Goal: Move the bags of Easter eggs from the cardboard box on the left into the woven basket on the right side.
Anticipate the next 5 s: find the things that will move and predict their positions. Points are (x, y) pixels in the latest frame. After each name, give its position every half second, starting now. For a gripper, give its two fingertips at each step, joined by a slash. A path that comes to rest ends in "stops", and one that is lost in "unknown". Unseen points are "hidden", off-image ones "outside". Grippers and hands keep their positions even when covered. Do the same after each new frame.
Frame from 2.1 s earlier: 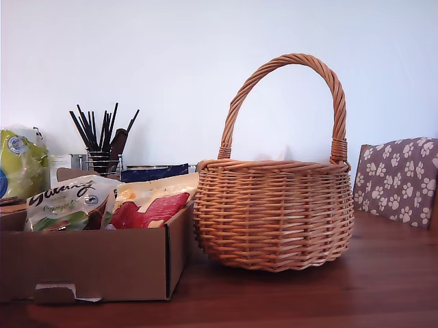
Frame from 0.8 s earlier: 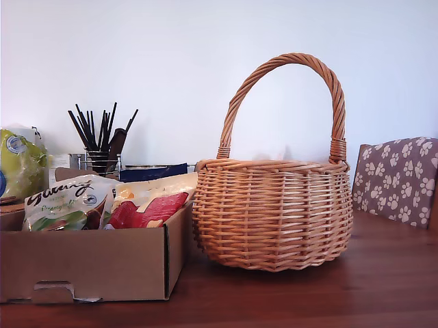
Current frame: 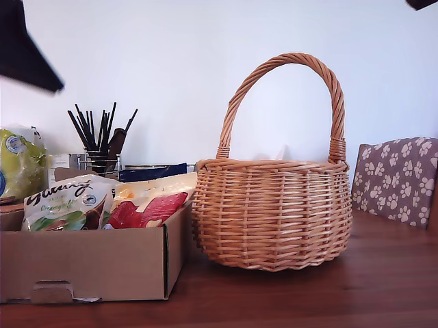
white and green Galaxy egg bag: (70, 220) (70, 220) (69, 220) (69, 189) (71, 143) (118, 94) (205, 88) hidden hidden hidden hidden
left gripper: (56, 92)/(62, 86) (74, 178)/(80, 173) (79, 227)/(83, 221) (82, 201)/(86, 195) (89, 146)/(92, 141) (136, 91)/(140, 86) (223, 82)/(227, 77) (274, 98)/(277, 93) (297, 110)/(299, 106) (261, 107)/(264, 103) (155, 96)/(159, 92)
right gripper: (416, 10)/(407, 2) (388, 11)/(380, 3) (380, 11)/(372, 2) (380, 9)/(372, 2) (380, 7)/(373, 1) outside outside outside outside outside outside

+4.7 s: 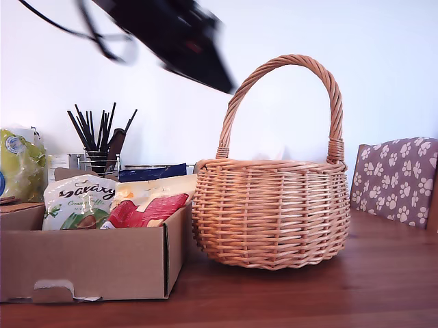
white and green Galaxy egg bag: (82, 216) (82, 216) (82, 216) (78, 216) (71, 204) (64, 189) (56, 174) (118, 112) (220, 97) (263, 134) (282, 156)
red and cream egg bag: (148, 213) (148, 213) (148, 213) (148, 213) (145, 213) (141, 212) (138, 212) (132, 219) (130, 222) stops
left gripper: (229, 94)/(233, 89) (105, 98)/(109, 94) (102, 153)/(106, 149) (83, 207)/(87, 202) (73, 209)/(79, 204) (67, 197)/(72, 193) (60, 185)/(66, 181) (131, 119)/(135, 114) (238, 101)/(234, 99) (277, 137)/(264, 140) (301, 160)/(283, 167)

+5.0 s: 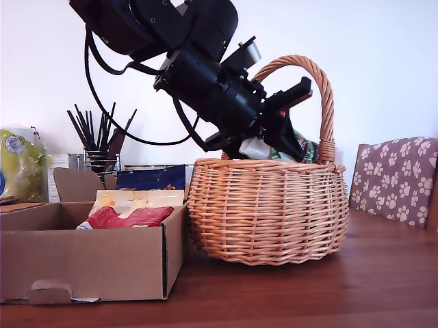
white and green Galaxy egg bag: (282, 156) (281, 178) stops
red and cream egg bag: (128, 222) (128, 222) (128, 222) (128, 222) (128, 222) (128, 223) (128, 224) (127, 225) (115, 194) (110, 119) (155, 72)
left gripper: (301, 160)/(283, 167) (306, 156)/(270, 161) (249, 83)/(236, 88) (158, 105)/(151, 111) (85, 152)/(76, 158) (112, 200)/(93, 207) (128, 231)/(105, 237) (128, 235)/(110, 241) (122, 204)/(108, 208) (123, 131)/(110, 134) (168, 83)/(154, 87)

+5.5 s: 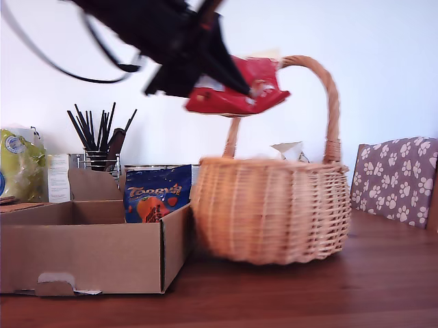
red and cream egg bag: (237, 85) (246, 163) (259, 157) (261, 161) stops
blue Terry's egg bag: (157, 204) (155, 204) (155, 204) (155, 204) (155, 204) (155, 204) (155, 204) (155, 204) (151, 204) (137, 201) (122, 210)
left gripper: (248, 92)/(234, 96) (263, 169)/(249, 175) (274, 159)/(243, 174) (243, 129)/(219, 140) (212, 109)/(196, 115) (182, 104)/(175, 105) (151, 99)/(154, 95) (161, 148)/(165, 144) (155, 180)/(159, 176) (149, 204)/(151, 198) (136, 225)/(139, 218)

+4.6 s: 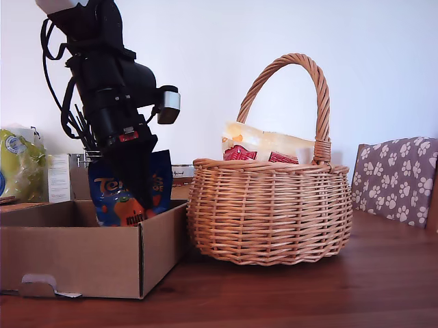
blue Terry's egg bag: (131, 200) (118, 214) (122, 213) (117, 204) (112, 143) (146, 63) (219, 58) (246, 137) (254, 174) (256, 166) (255, 166)
left gripper: (148, 210)/(150, 204) (131, 231)/(135, 225) (137, 229)/(140, 223) (133, 220)/(137, 215) (130, 160)/(133, 155) (164, 76)/(167, 71) (236, 62)/(233, 60) (266, 140)/(258, 142) (280, 176)/(267, 181) (281, 156)/(247, 160) (207, 69)/(188, 76)

